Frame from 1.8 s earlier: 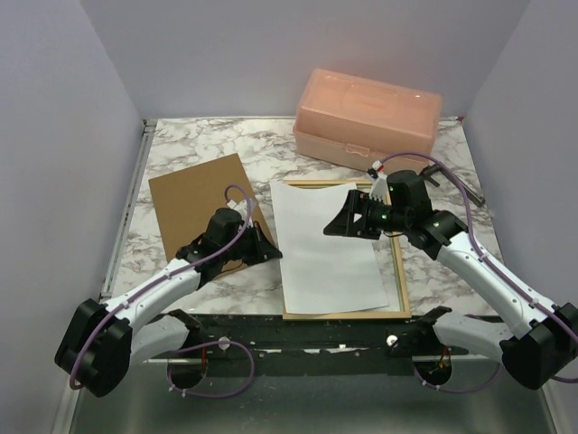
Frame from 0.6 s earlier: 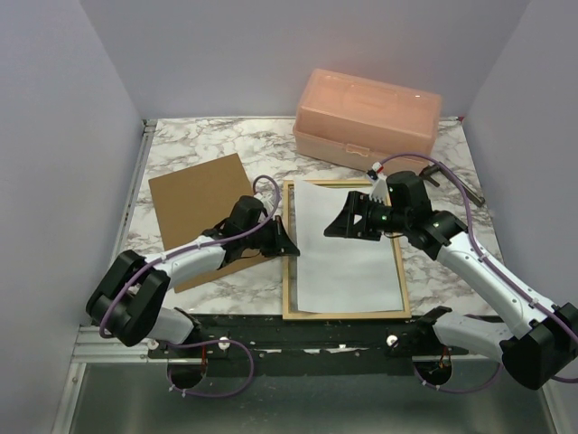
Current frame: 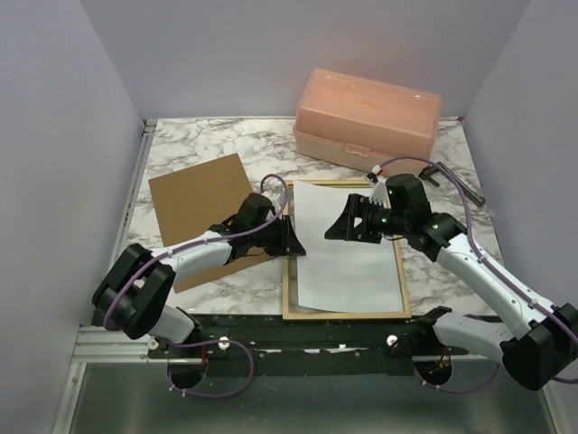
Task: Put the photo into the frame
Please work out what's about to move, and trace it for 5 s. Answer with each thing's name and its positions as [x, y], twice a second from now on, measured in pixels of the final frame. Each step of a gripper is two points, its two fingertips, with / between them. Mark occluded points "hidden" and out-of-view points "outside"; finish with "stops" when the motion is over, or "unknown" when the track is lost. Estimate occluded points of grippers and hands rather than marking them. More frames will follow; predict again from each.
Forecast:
brown backing board: [212, 221] [212, 221] [212, 221] [212, 221] [212, 221] [212, 221] [212, 221] [212, 221] [216, 220] [240, 226] [262, 238]
robot's left gripper: [300, 252]/[305, 251] [284, 250]/[304, 249] [251, 247]/[279, 244] [219, 261]/[246, 250] [195, 264]/[220, 245] [165, 265]/[188, 240] [158, 276]/[178, 251] [165, 270]/[186, 246] [168, 266]/[189, 243] [186, 266]/[209, 246] [209, 275]/[231, 255]
robot's right gripper: [327, 234]/[345, 237] [327, 235]/[345, 238] [324, 239]/[344, 242] [314, 245]/[334, 250] [280, 242]/[301, 245] [256, 227]/[279, 227] [253, 231]/[277, 230] [243, 234]/[266, 233] [245, 233]/[268, 234] [260, 239]/[283, 239] [295, 283]/[320, 282]

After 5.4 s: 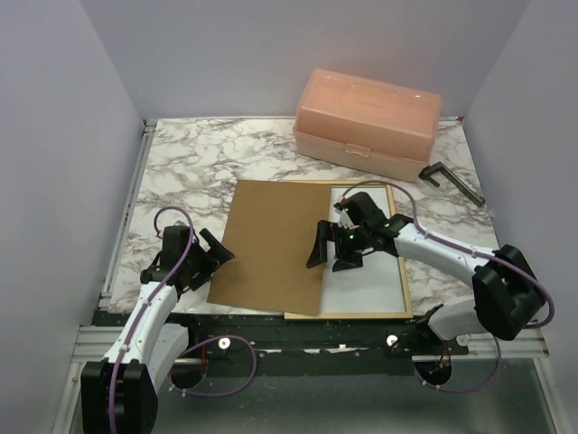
brown backing board: [274, 247] [275, 246] [274, 243] [274, 231] [275, 216] [286, 204] [280, 219] [283, 216] [278, 221] [277, 225] [278, 229]
robot's left gripper: [211, 275]/[233, 255] [213, 274]/[234, 254] [214, 274]/[235, 254] [218, 271]/[238, 252] [229, 275]/[249, 257] [219, 266]/[245, 250] [228, 247]/[256, 236] [226, 233]/[256, 222] [223, 234]/[253, 223] [226, 234]/[255, 223] [233, 232]/[259, 221]
robot's right gripper: [309, 264]/[333, 268] [312, 252]/[327, 260] [310, 250]/[318, 256] [305, 240]/[308, 243] [304, 223]/[305, 223] [314, 211]/[316, 211] [299, 216]/[300, 216] [301, 211]/[302, 210] [287, 218]/[289, 217] [267, 218]/[290, 212] [241, 218]/[264, 212]

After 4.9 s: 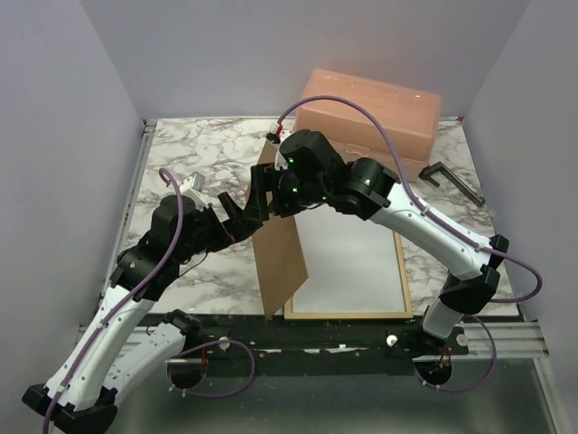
brown backing board: [275, 228] [295, 240] [305, 246] [306, 242] [306, 232] [307, 223] [299, 219] [276, 223] [268, 228] [272, 227] [278, 223]
robot's left gripper: [234, 232]/[260, 221] [231, 238]/[253, 225] [240, 262]/[259, 248] [253, 270]/[259, 267] [261, 268]/[264, 266] [264, 266]/[268, 264] [242, 257]/[267, 246] [234, 247]/[260, 236] [230, 245]/[256, 233] stops
robot's right gripper: [244, 216]/[268, 209] [246, 223]/[274, 216] [339, 229]/[364, 238] [349, 237]/[368, 250] [344, 235]/[355, 245] [335, 219]/[336, 219] [322, 209]/[323, 209] [289, 218]/[290, 217] [276, 224]/[278, 223] [280, 223]/[281, 223] [285, 217]/[286, 217]

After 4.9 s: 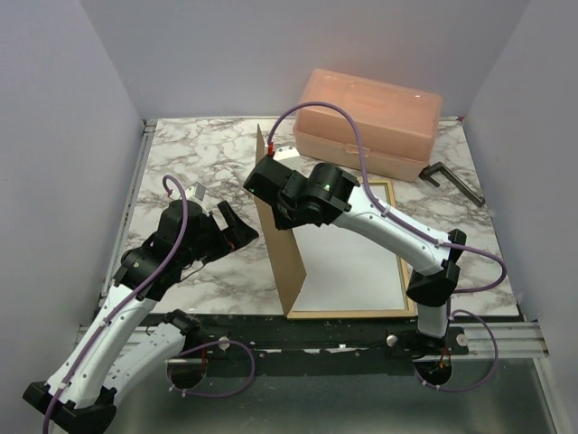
brown backing board: [278, 223] [279, 222] [272, 222] [271, 222] [269, 221] [260, 222] [246, 230] [243, 234] [243, 233] [228, 222] [213, 211]
robot's left gripper: [230, 245]/[256, 233] [230, 245]/[256, 233] [237, 238]/[260, 228] [245, 237]/[266, 227] [244, 234]/[263, 225] [244, 235]/[263, 226] [233, 237]/[254, 228] [229, 244]/[241, 239] [228, 248]/[228, 248] [217, 248]/[218, 248] [200, 246]/[200, 246]
robot's right gripper: [284, 218]/[286, 217] [267, 222]/[287, 214] [251, 228]/[275, 218] [249, 233]/[273, 224] [254, 227]/[275, 221] [249, 231]/[268, 227] [258, 228]/[277, 226] [262, 229]/[281, 227] [272, 229]/[294, 228] [294, 248]/[319, 248] [292, 260]/[311, 260]

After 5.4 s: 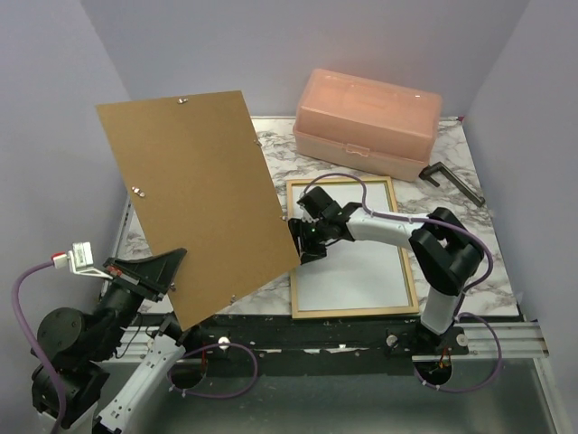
white photo sheet: [349, 247] [338, 252] [327, 256] stops
wooden picture frame: [349, 247] [338, 252] [327, 256] stops
brown backing board: [201, 203] [203, 201] [201, 199] [214, 200] [245, 204] [277, 211] [293, 208] [305, 204] [311, 204] [313, 212] [313, 211]
robot's left gripper: [181, 247]/[182, 247] [183, 245]/[183, 245] [182, 245]/[182, 245] [183, 245]/[184, 245] [218, 238]/[218, 237] [244, 235]/[244, 234] [256, 231]/[256, 231] [260, 227]/[260, 227] [264, 225]/[264, 225] [263, 233]/[266, 227] [254, 240]/[264, 232]
robot's right gripper: [285, 261]/[300, 262] [270, 266]/[284, 267] [257, 268]/[272, 269] [279, 244]/[295, 248] [327, 229]/[342, 235] [354, 214]/[370, 226] [351, 212]/[353, 222] [356, 205]/[353, 210] [358, 210]/[358, 210] [357, 217]/[357, 217] [354, 215]/[354, 215]

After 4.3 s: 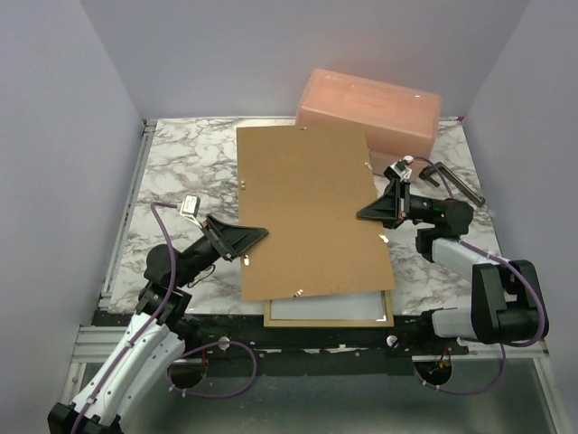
white photo sheet: [327, 256] [327, 256] [327, 256] [327, 256] [329, 255] [326, 255] [322, 257] [321, 257] [319, 258] [313, 261] [310, 262]
wooden picture frame: [327, 256] [327, 256] [327, 256] [327, 256] [329, 255] [326, 255] [322, 257] [321, 257] [319, 258] [313, 261] [310, 262]
brown backing board: [312, 212] [313, 211] [315, 218] [321, 214] [330, 205] [334, 208] [333, 218] [332, 228] [332, 231] [327, 247] [325, 249]
robot's left gripper: [264, 229]/[265, 227] [259, 237]/[266, 230] [229, 240]/[247, 231] [233, 269]/[252, 258] [260, 274]/[274, 269] [266, 270]/[272, 268] [248, 273]/[256, 271] [251, 270]/[269, 264] [257, 270]/[264, 268] [250, 273]/[256, 271] [243, 277]/[257, 272]
robot's right gripper: [357, 214]/[357, 214] [355, 205]/[355, 205] [353, 223]/[353, 223] [355, 221]/[355, 221] [363, 211]/[363, 211] [366, 212]/[366, 212] [363, 224]/[363, 224] [363, 226]/[363, 226] [362, 231]/[362, 231] [358, 242]/[358, 243] [356, 246]/[356, 246]

